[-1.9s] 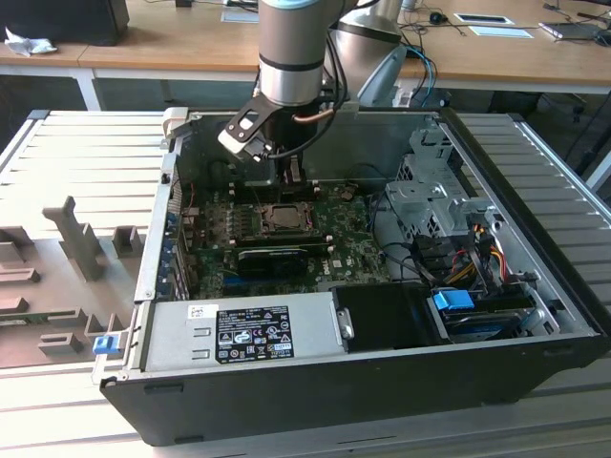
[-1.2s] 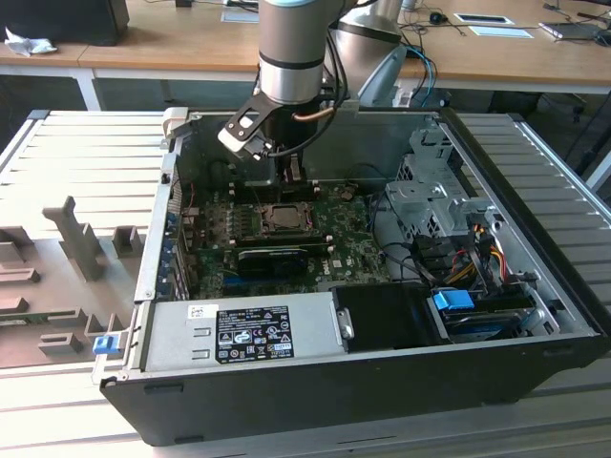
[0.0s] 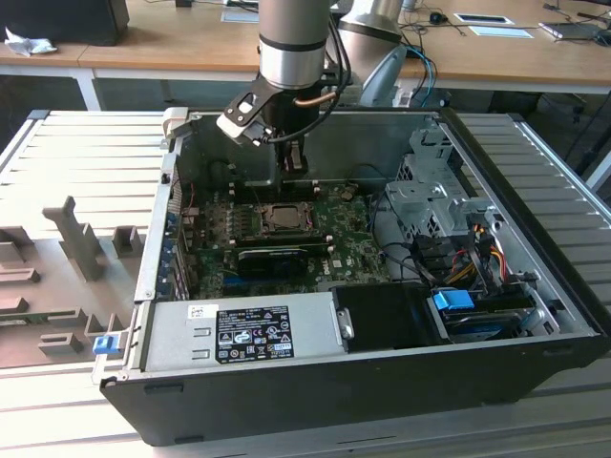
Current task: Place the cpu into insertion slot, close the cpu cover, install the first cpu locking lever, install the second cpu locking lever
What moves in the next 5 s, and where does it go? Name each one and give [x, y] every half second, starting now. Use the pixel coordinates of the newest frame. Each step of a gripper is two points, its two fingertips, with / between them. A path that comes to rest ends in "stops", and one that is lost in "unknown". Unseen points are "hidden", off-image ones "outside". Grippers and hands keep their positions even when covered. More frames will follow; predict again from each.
gripper: [287, 198]/[287, 198] [287, 195]/[287, 195] [288, 187]/[288, 187] stops

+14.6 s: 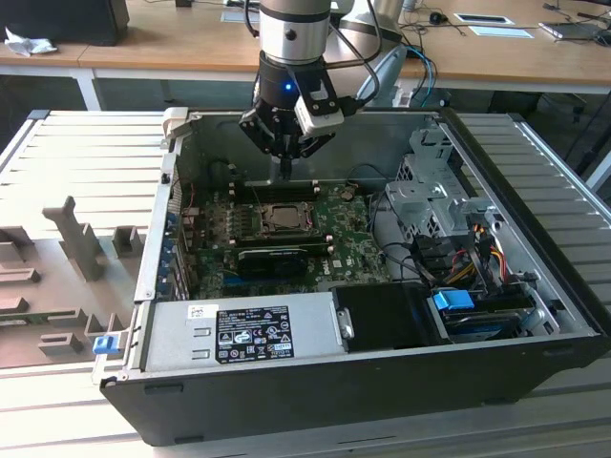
metal cpu locking lever: [257, 198] [257, 198] [257, 198] [257, 198] [257, 198] [257, 198] [257, 198] [257, 198] [257, 198] [263, 197] [280, 196]
gripper: [286, 184]/[285, 184] [286, 184]/[285, 184] [286, 184]/[285, 184] [286, 184]/[285, 184] [278, 182]/[278, 182] [262, 185]/[262, 185] [243, 192]/[243, 192] [240, 192]/[240, 193] [240, 189]/[239, 189] [257, 188]/[256, 188] [276, 186]/[275, 186]

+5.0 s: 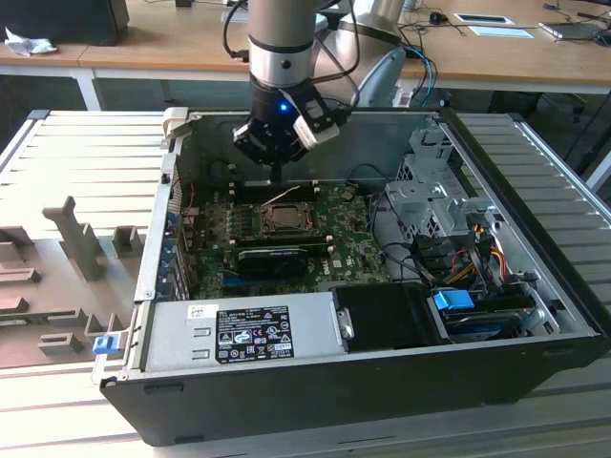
gripper: [276, 186]/[275, 186] [277, 190]/[276, 190] [279, 194]/[278, 194] [280, 195]/[280, 195] [283, 196]/[283, 196] [285, 197]/[285, 197] [288, 199]/[288, 199] [291, 201]/[291, 201] stops

